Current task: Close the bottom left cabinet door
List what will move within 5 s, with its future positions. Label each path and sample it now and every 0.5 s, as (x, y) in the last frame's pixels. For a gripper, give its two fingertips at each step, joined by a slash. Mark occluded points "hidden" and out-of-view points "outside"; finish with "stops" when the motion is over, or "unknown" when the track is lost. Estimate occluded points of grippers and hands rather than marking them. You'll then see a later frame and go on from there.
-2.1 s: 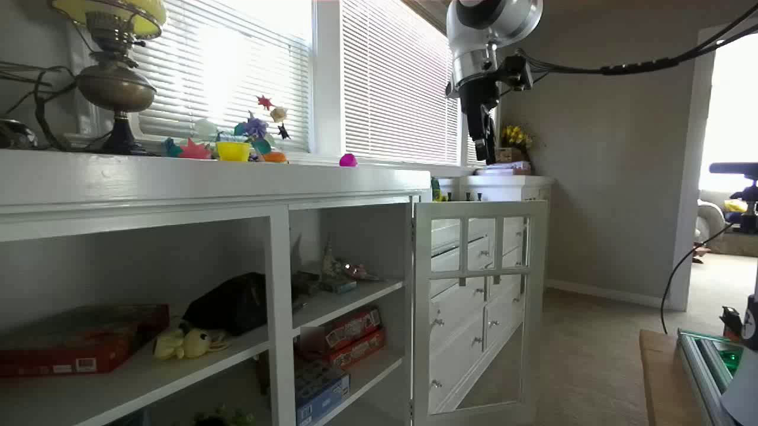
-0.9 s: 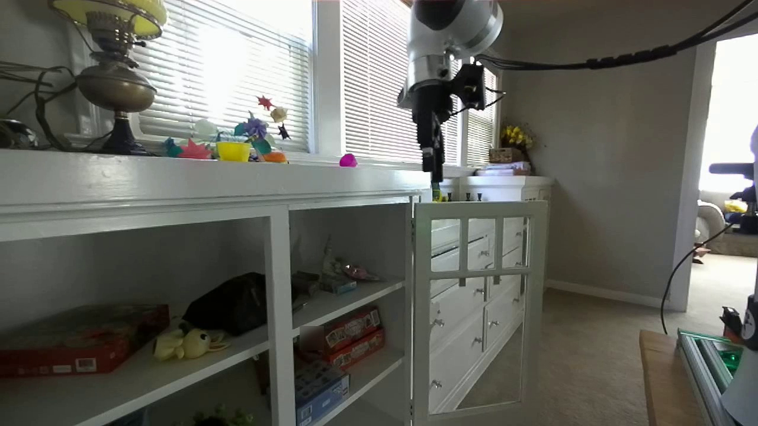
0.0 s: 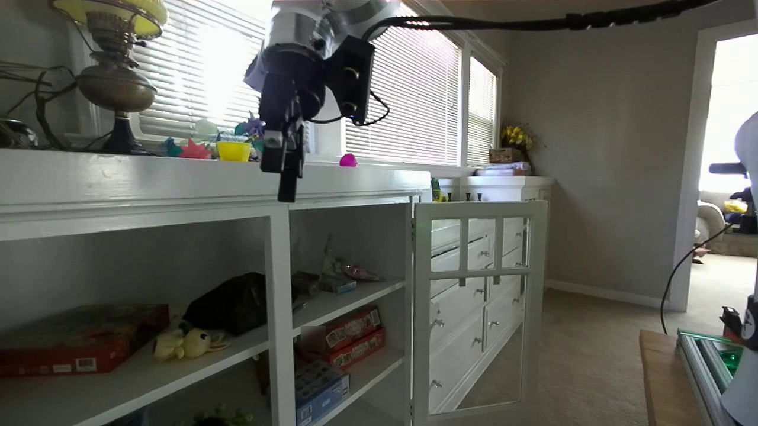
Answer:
gripper: (289, 202)/(275, 176) (232, 198)/(221, 148) (236, 197)/(230, 144) (179, 191)/(107, 91) (42, 329)/outside outside outside outside outside outside outside

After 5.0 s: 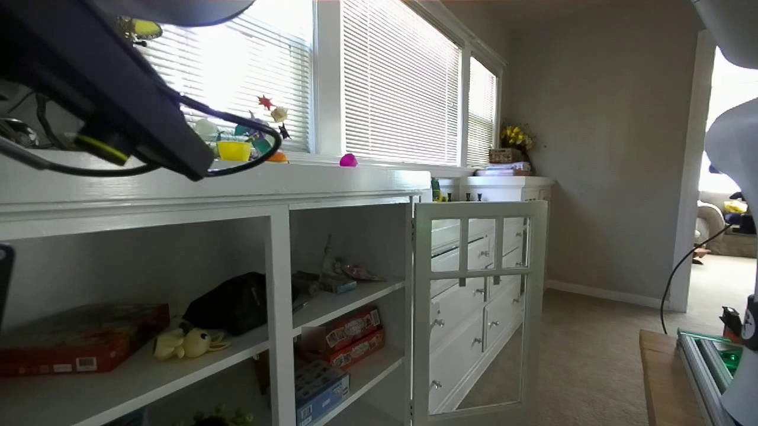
white cabinet door with glass panes: hidden hidden (57, 399) (128, 374) (162, 352) (169, 340) (169, 334) stops
gripper: outside outside (87, 344)/outside (163, 315)/(37, 382) (240, 286)/(175, 336) (282, 248)/(241, 288) (308, 217)/(275, 253) (329, 206)/(299, 243) (306, 210)/(264, 247) (261, 232)/(224, 256) (272, 273)/(271, 274)

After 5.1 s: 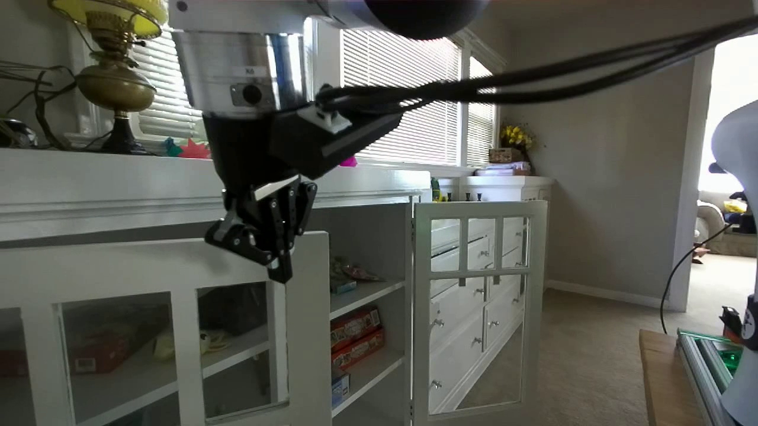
white cabinet door with glass panes: (166, 330) (166, 330) (165, 330) (165, 330) (164, 330) (163, 329) (162, 329) (159, 327) (156, 327) (153, 326) (149, 325)
gripper: (280, 276)/(279, 276) (294, 272)/(293, 273) (293, 260)/(292, 261) (281, 273)/(281, 274) (278, 290)/(278, 290) (285, 288)/(285, 288) (293, 271)/(293, 272) (299, 256)/(299, 256) (296, 243)/(297, 244) (288, 244)/(288, 244) (285, 247)/(285, 247)

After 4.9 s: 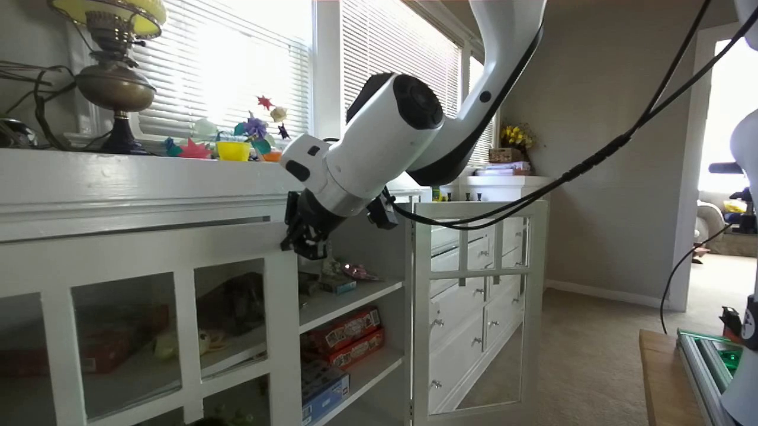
gripper: (285, 248)/(285, 248) (281, 240)/(281, 240) (275, 235)/(275, 236) (273, 235)/(273, 236) (275, 237)/(275, 237) (275, 238)/(275, 238) (277, 241)/(277, 242) (284, 265)/(284, 265) (356, 314)/(356, 315) (403, 372)/(421, 395) (400, 366)/(421, 393)

